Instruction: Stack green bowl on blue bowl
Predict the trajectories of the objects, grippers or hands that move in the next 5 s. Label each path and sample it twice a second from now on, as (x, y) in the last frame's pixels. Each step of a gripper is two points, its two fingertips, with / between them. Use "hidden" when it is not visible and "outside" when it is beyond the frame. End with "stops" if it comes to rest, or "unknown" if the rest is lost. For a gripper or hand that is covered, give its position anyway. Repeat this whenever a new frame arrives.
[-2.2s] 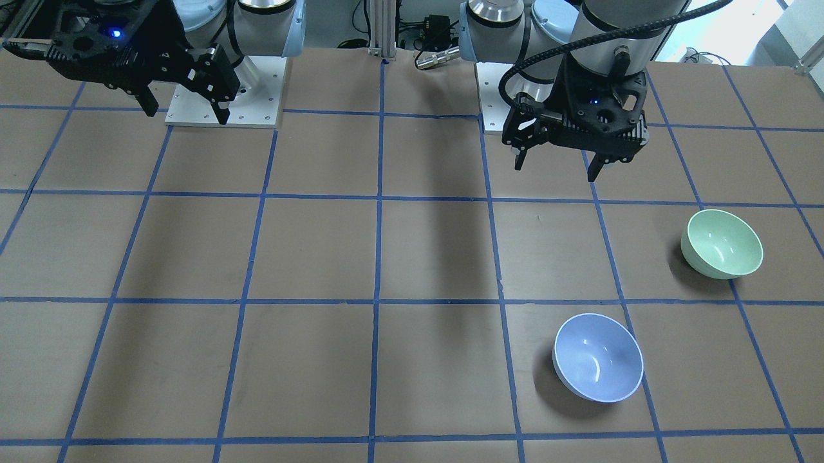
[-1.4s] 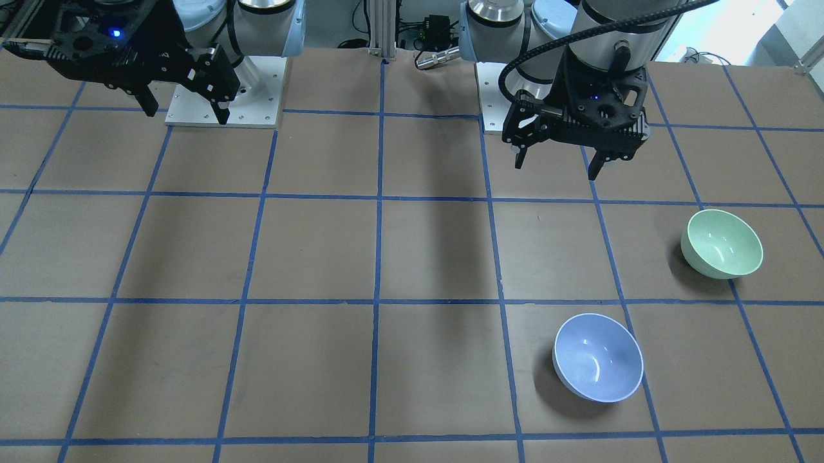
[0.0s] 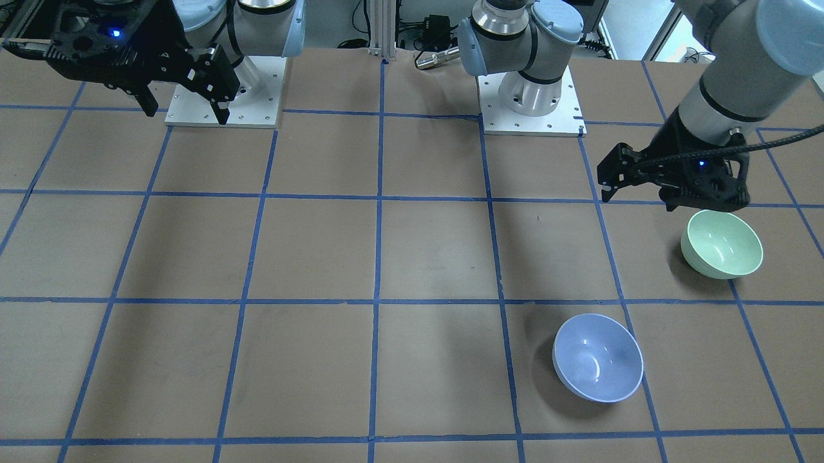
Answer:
robot's left gripper: (663, 206)/(604, 198) (699, 217)/(648, 205) (718, 230)/(673, 221) (749, 237)/(704, 229) (771, 241)/(728, 233) (770, 244)/(730, 238) (755, 254)/(719, 247) (746, 256)/(717, 250) (732, 255)/(724, 254) stops

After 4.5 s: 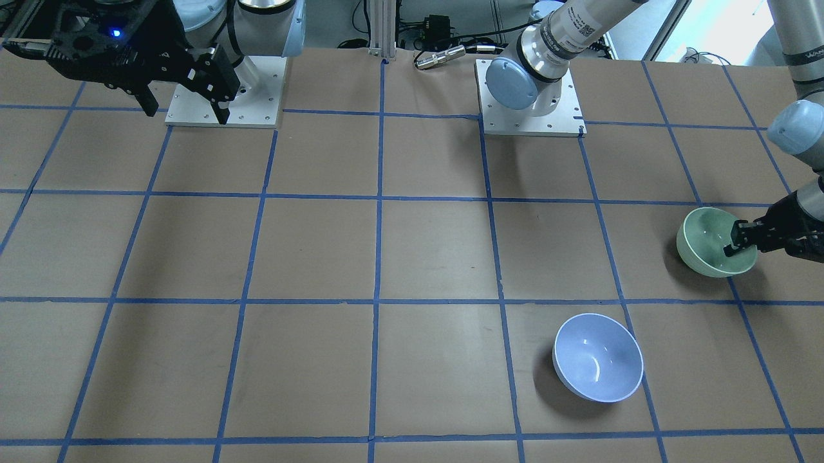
green bowl: (717, 242) (724, 241) (729, 242) (721, 258) (712, 275) (683, 298) (651, 322) (630, 339) (625, 346) (612, 351) (604, 354)
robot's left gripper: (729, 255)/(725, 254) (730, 254)/(726, 253) (748, 252)/(745, 251) (759, 263)/(756, 263) (733, 282)/(730, 282) (694, 309)/(691, 309) (666, 330)/(662, 330) (648, 338)/(645, 338) (646, 347)/(642, 347) (644, 348)/(638, 348) (663, 342)/(625, 345)

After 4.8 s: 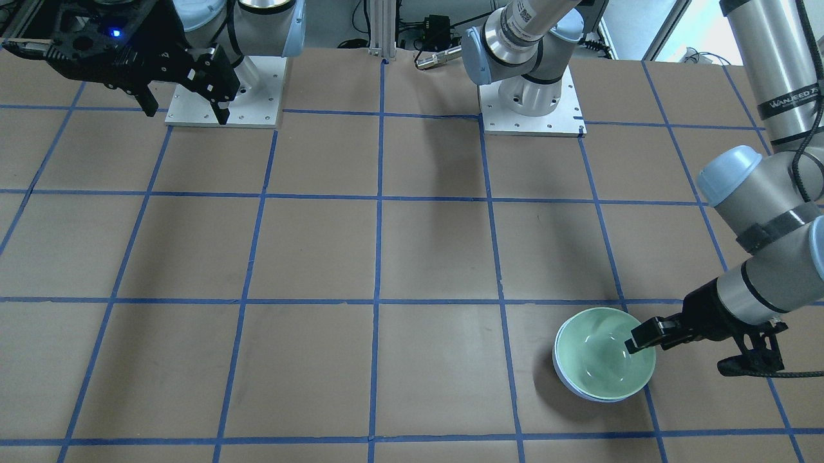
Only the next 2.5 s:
robot's left gripper: (655, 345)/(629, 348) (673, 329)/(627, 333) (668, 285)/(609, 285) (650, 226)/(586, 223) (611, 190)/(545, 181) (603, 181)/(538, 173)

